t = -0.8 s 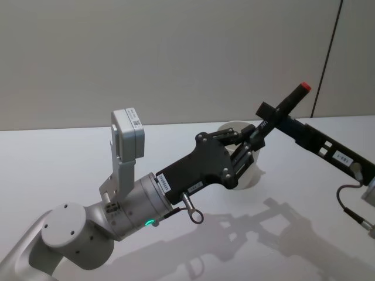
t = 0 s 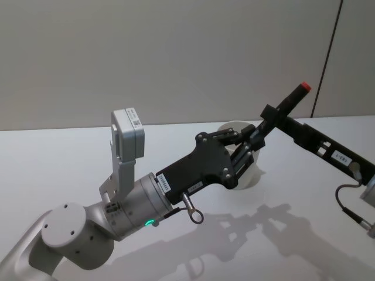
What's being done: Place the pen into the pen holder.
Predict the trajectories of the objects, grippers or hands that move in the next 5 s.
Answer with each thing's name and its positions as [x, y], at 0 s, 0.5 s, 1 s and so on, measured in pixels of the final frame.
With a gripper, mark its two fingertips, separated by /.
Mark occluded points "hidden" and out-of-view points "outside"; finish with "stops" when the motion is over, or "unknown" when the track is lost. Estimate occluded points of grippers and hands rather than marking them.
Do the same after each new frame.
black pen with red ends: [270, 123] [270, 123] [270, 123] [272, 122] [280, 121] [283, 112] [287, 104] [270, 107] [254, 113] [246, 133] [249, 146]
left gripper: [254, 128]/[262, 141] [253, 126]/[265, 143] [247, 120]/[272, 149] [244, 117]/[275, 153] stops
right gripper: [265, 114]/[266, 109] [265, 114]/[266, 109] [265, 114]/[266, 109] [269, 113]/[270, 108] [277, 110]/[281, 105] [278, 104]/[284, 99] [280, 98]/[287, 93] [262, 102]/[270, 97] [246, 108]/[255, 102] [233, 114]/[248, 104] [221, 122]/[252, 101]

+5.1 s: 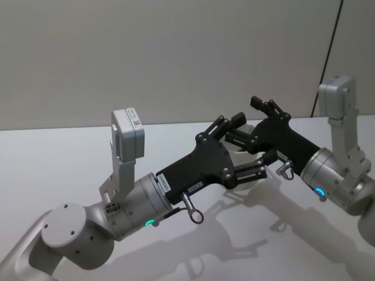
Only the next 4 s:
left gripper: [244, 117]/[275, 153] [244, 117]/[275, 153] [244, 117]/[275, 153] [236, 115]/[269, 149] [217, 111]/[252, 140] [199, 107]/[236, 131] [174, 101]/[214, 122] [157, 97]/[198, 116] [155, 96]/[196, 115]
right gripper: [219, 125]/[253, 100] [233, 108]/[267, 87] [260, 96]/[297, 78] [281, 97]/[320, 81] [285, 113]/[325, 99] [289, 130]/[330, 118] stops

